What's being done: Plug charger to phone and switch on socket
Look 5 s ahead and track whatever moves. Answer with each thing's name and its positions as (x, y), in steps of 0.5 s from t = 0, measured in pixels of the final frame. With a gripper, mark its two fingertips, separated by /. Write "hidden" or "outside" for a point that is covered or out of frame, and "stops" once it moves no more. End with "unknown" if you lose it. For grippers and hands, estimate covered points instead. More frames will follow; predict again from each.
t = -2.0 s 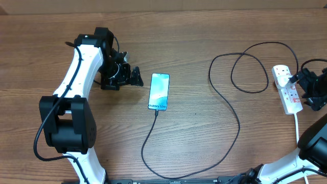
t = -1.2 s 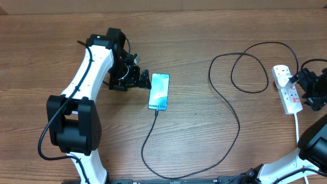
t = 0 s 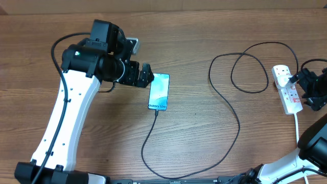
robot's left gripper: (126, 73)/(150, 77) (131, 56)/(154, 63) (129, 77)/(151, 86) (116, 100)/(139, 103) (113, 108)/(136, 111) (105, 113)/(130, 115) (92, 107)/(120, 109) stops

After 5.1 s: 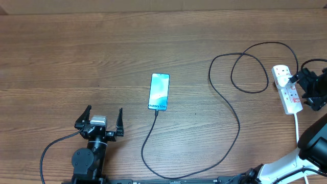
robot's right gripper: (290, 82)/(306, 101) (285, 80)/(302, 99) (267, 72)/(286, 88) (251, 65)/(272, 77) (248, 64)/(269, 76) (239, 90)/(260, 101) (243, 84)/(265, 96) (247, 77)/(269, 89) (227, 88)/(249, 92) (222, 97)/(243, 99) (222, 96)/(243, 97)

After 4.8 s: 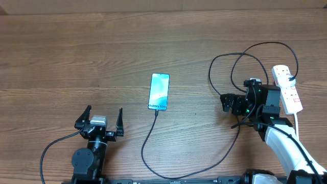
robot's right gripper: (222, 97)/(243, 99) (221, 96)/(241, 95) (219, 102)/(240, 100) (215, 108)/(235, 105) (215, 114)/(236, 109) (216, 114)/(237, 109) (216, 115)/(238, 110) (215, 115)/(237, 108) (216, 113)/(240, 103) (218, 111)/(243, 101) (219, 111)/(245, 100)

